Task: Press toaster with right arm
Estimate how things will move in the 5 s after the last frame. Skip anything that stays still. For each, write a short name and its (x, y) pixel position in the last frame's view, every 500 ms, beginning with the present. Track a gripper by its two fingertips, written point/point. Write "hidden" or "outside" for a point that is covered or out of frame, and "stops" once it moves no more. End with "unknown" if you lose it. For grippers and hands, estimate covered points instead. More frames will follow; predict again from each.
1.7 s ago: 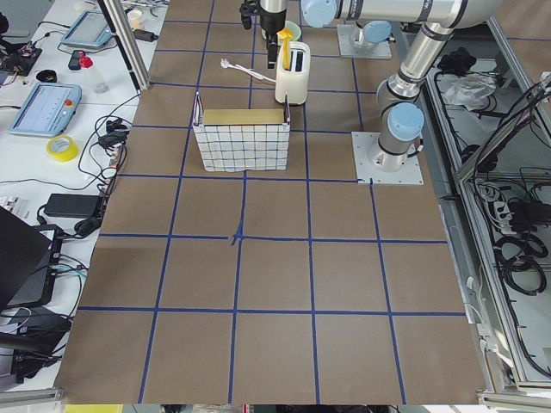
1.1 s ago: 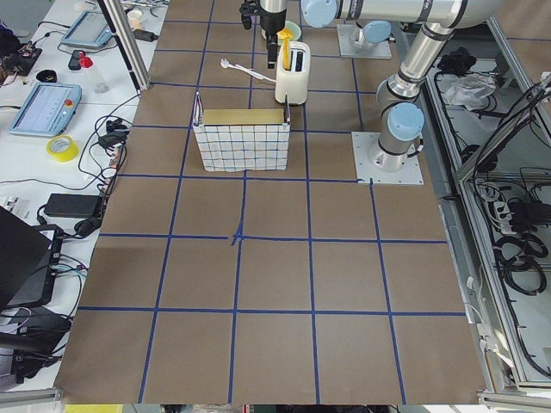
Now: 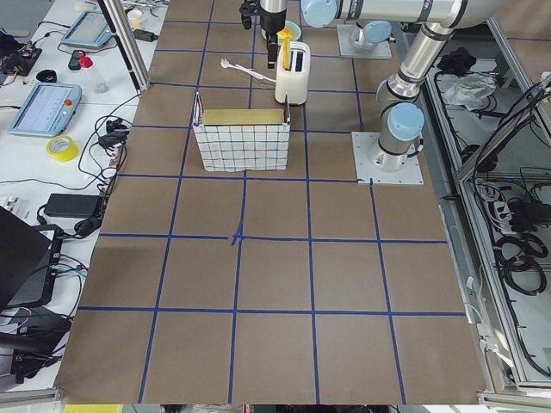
robot's right gripper: outside outside outside outside outside (298, 0)/(298, 0) (284, 13)/(285, 13) (290, 27)/(290, 27) (292, 32)/(292, 32) (288, 35)/(288, 35) (289, 37)/(289, 37)

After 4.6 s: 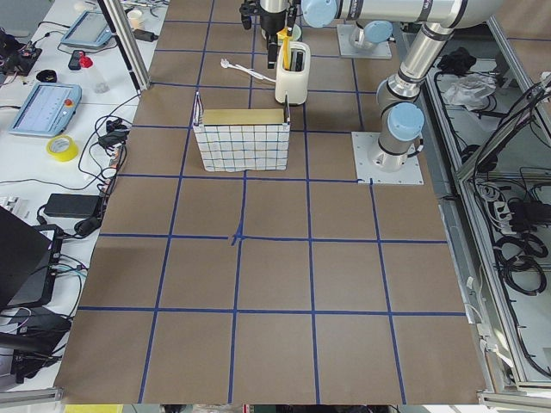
robot's right gripper: (288, 35)/(288, 35) (290, 38)/(290, 38) (292, 40)/(292, 40) (292, 40)/(292, 40) (297, 45)/(297, 45) (298, 48)/(298, 48) (296, 48)/(296, 48) (295, 48)/(295, 48) (290, 40)/(290, 40) (274, 10)/(275, 5) outside

